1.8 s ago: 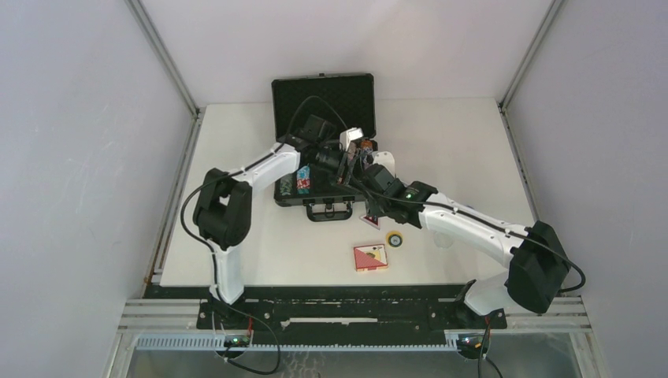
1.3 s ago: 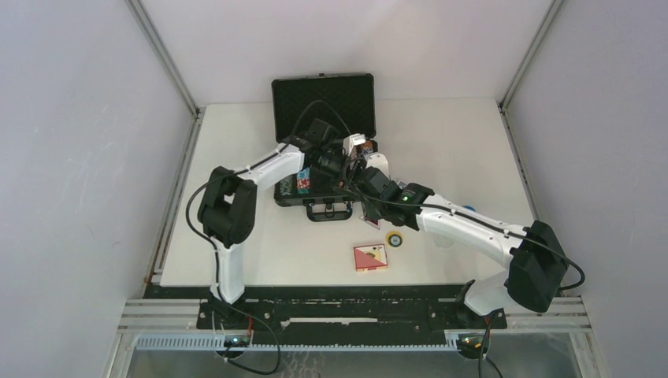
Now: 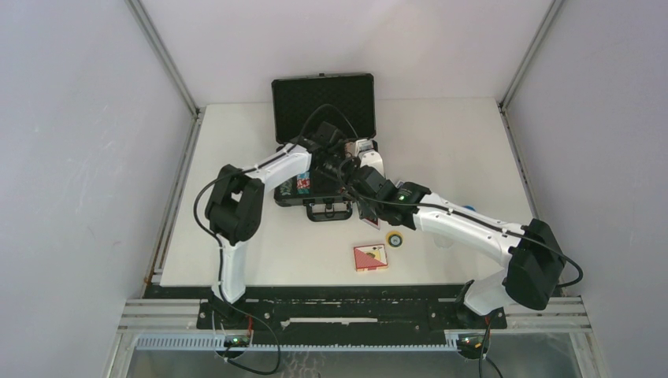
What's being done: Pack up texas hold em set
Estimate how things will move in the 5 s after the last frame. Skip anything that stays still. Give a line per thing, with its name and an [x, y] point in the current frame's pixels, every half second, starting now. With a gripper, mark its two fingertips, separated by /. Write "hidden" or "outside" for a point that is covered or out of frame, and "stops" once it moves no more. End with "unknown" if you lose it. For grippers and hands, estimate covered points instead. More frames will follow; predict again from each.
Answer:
purple and white poker chip: hidden hidden [355, 181] [365, 181] [372, 187] stops
robot's left gripper: [370, 205]/[370, 205] [369, 203]/[369, 203] [360, 182]/[360, 182] [367, 178]/[367, 178] [374, 187]/[374, 187] [374, 182]/[374, 182] [372, 184]/[372, 184] [370, 187]/[371, 189] [367, 185]/[370, 190] [364, 175]/[369, 182] [329, 137]/[351, 148]
robot's right gripper: [362, 206]/[375, 202] [356, 207]/[383, 199] [386, 189]/[416, 187] [407, 182]/[434, 186] [411, 182]/[438, 187] [414, 182]/[441, 187] [413, 183]/[440, 188] [412, 183]/[438, 188] [410, 185]/[436, 189] [407, 185]/[433, 190] [406, 194]/[410, 195]

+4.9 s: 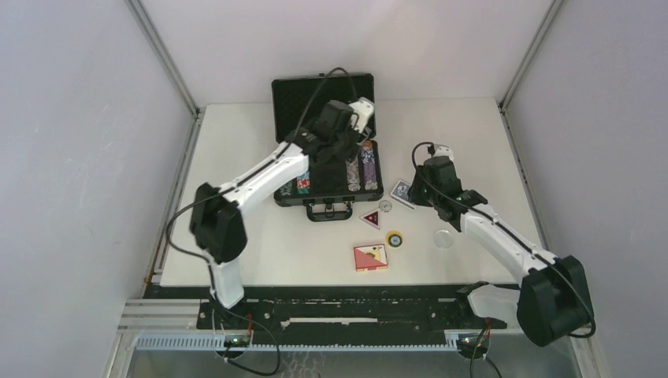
red and black triangular marker: [372, 218] [372, 218] [372, 218] [370, 218] [369, 218] [362, 220] [355, 223] hidden [352, 223] stops
grey and white poker chip: [385, 206] [385, 206] [385, 206] [381, 208] [382, 216] [379, 219] [373, 222] hidden hidden [371, 223] [371, 223]
robot's left gripper: [343, 140]/[356, 149] [295, 152]/[322, 152] [287, 143]/[315, 141] [287, 142]/[316, 141] [288, 146]/[316, 145] [289, 147]/[317, 146] [288, 146]/[316, 145] [283, 158]/[310, 154] [273, 181]/[299, 175] [275, 186]/[300, 179] [274, 187]/[300, 180]
robot's right gripper: [408, 192]/[414, 193] [388, 200]/[392, 200] [380, 201]/[385, 201] [375, 203]/[385, 202] [381, 209]/[388, 209] [365, 223]/[373, 221] [367, 225]/[373, 224] [357, 237]/[385, 229] [358, 261]/[387, 253] [386, 222]/[415, 224] [385, 237]/[405, 236]

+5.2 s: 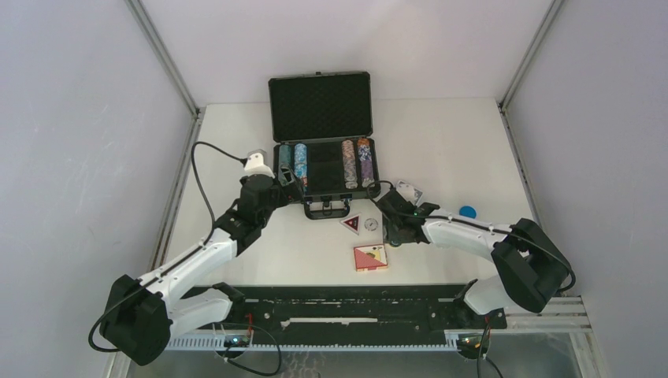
green poker chip: [395, 240] [395, 240] [395, 238] [395, 235] hidden hidden [387, 218] [385, 215] [383, 212] [377, 207] [376, 207]
robot's left gripper: [274, 187]/[300, 180] [274, 187]/[300, 180] [274, 187]/[300, 180] [287, 188]/[312, 183] [331, 188]/[351, 188] [327, 199]/[350, 201] [345, 198]/[366, 203] [344, 194]/[366, 198] [354, 203]/[374, 209] [360, 202]/[377, 209] [365, 205]/[377, 208]
robot's right gripper: [387, 238]/[403, 238] [387, 237]/[401, 236] [390, 235]/[402, 234] [390, 230]/[403, 230] [386, 226]/[399, 225] [388, 222]/[401, 222] [382, 211]/[394, 211] [379, 210]/[392, 211] [377, 205]/[390, 206] [370, 202]/[383, 202] [368, 202]/[381, 202]

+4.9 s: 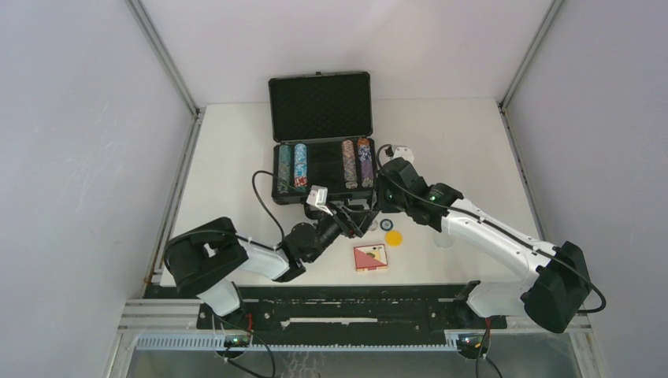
green poker chip: [376, 207] [375, 207] [375, 207] [375, 207] hidden hidden hidden [295, 197] [295, 191] [293, 190] [288, 188]
robot's left gripper: [364, 205]/[377, 208] [369, 206]/[377, 208] [374, 207]/[374, 207] [372, 205]/[372, 205] [350, 165]/[350, 165] [309, 179]/[309, 179] [297, 190]/[297, 190] [296, 196]/[296, 196] [297, 190]/[297, 190] stops
robot's right gripper: [368, 202]/[381, 202] [368, 202]/[380, 202] [367, 202]/[380, 202] [366, 198]/[388, 198] [389, 173]/[412, 179] [378, 189]/[398, 194] [370, 195]/[390, 199] [372, 196]/[392, 200] stops

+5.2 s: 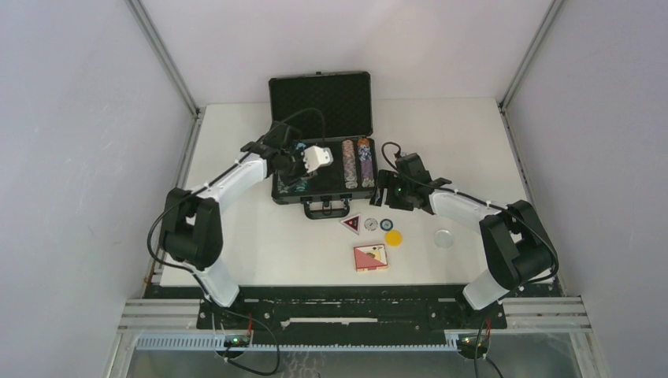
yellow round button: [394, 238] [394, 238] [394, 238] hidden [394, 238] [394, 238] [394, 238] [394, 238] [388, 229] [368, 204] [342, 182]
robot's left gripper: [298, 173]/[301, 182] [304, 144]/[311, 153] [281, 162]/[309, 169] [270, 179]/[298, 181] [273, 179]/[302, 181] [273, 181]/[302, 182] [273, 184]/[302, 185] [273, 184]/[302, 186] [273, 185]/[302, 186] [268, 183]/[298, 184] [266, 185]/[296, 185]
robot's right gripper: [370, 202]/[391, 205] [372, 211]/[392, 211] [370, 244]/[397, 242] [352, 261]/[379, 253] [368, 228]/[397, 228] [381, 237]/[407, 235] [385, 238]/[404, 237] [385, 237]/[401, 236] [382, 228]/[398, 227] [358, 200]/[373, 197] [334, 179]/[349, 176]

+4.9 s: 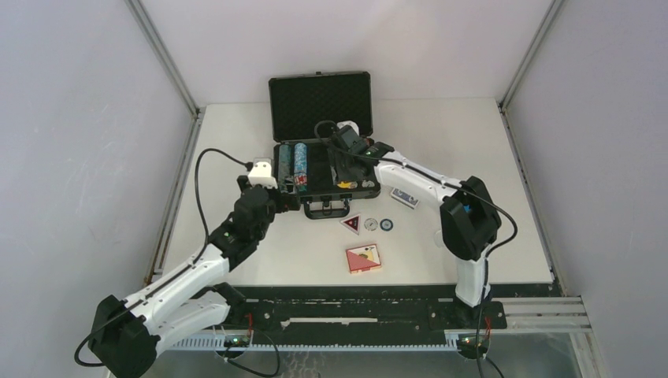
yellow round button: [344, 183] [330, 178] [325, 181] [325, 182] [325, 182] [325, 182] [325, 182] [325, 182] hidden hidden hidden
robot's right gripper: [336, 179]/[351, 176] [321, 176]/[336, 172] [319, 178]/[333, 175] [315, 180]/[334, 174] [324, 168]/[329, 167] [327, 178]/[329, 177] [326, 179]/[330, 178] [322, 191]/[337, 185] [321, 196]/[329, 191] [316, 205]/[330, 191] [321, 198]/[328, 188]

